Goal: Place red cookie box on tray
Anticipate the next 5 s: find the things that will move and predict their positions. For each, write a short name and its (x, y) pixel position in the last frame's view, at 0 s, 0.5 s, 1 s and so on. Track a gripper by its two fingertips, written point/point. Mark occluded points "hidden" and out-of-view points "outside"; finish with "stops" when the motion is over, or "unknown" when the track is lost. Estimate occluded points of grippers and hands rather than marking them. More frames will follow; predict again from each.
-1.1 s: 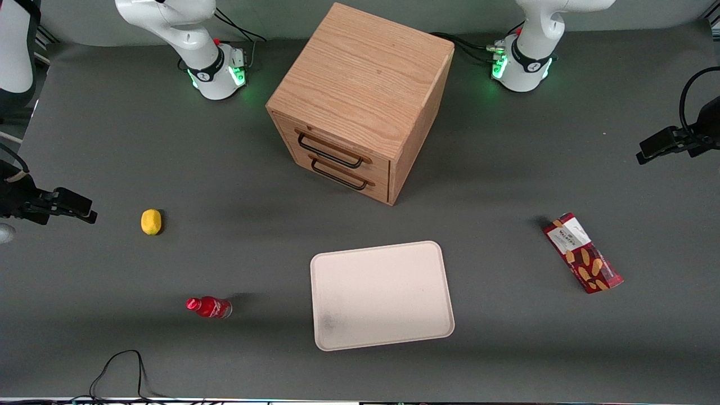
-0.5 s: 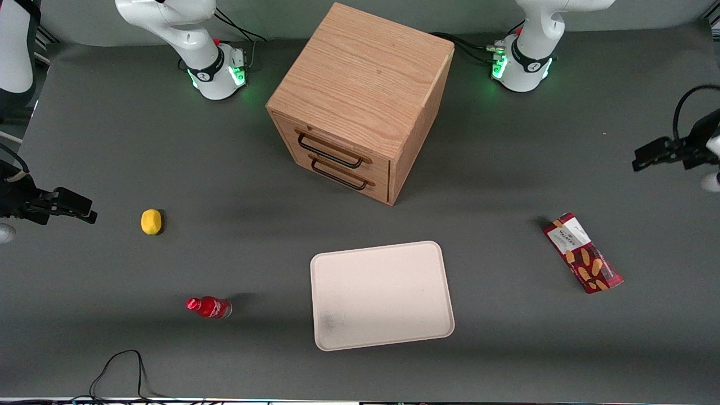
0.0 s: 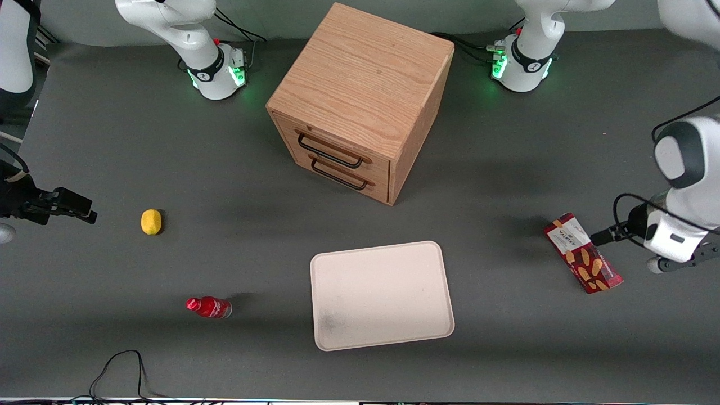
red cookie box: (583, 253) (583, 253) (583, 253) (585, 253) (597, 251) (543, 262) (481, 270) (443, 277) (436, 281) stops
gripper: (595, 239)/(628, 229) (583, 255)/(609, 240) (580, 258)/(595, 249) (586, 255)/(587, 254) (602, 254)/(603, 254) (548, 263)/(549, 263) (472, 275)/(474, 275) (442, 277)/(443, 277) (433, 284)/(441, 283) (426, 290)/(460, 288) (525, 242)/(568, 237)

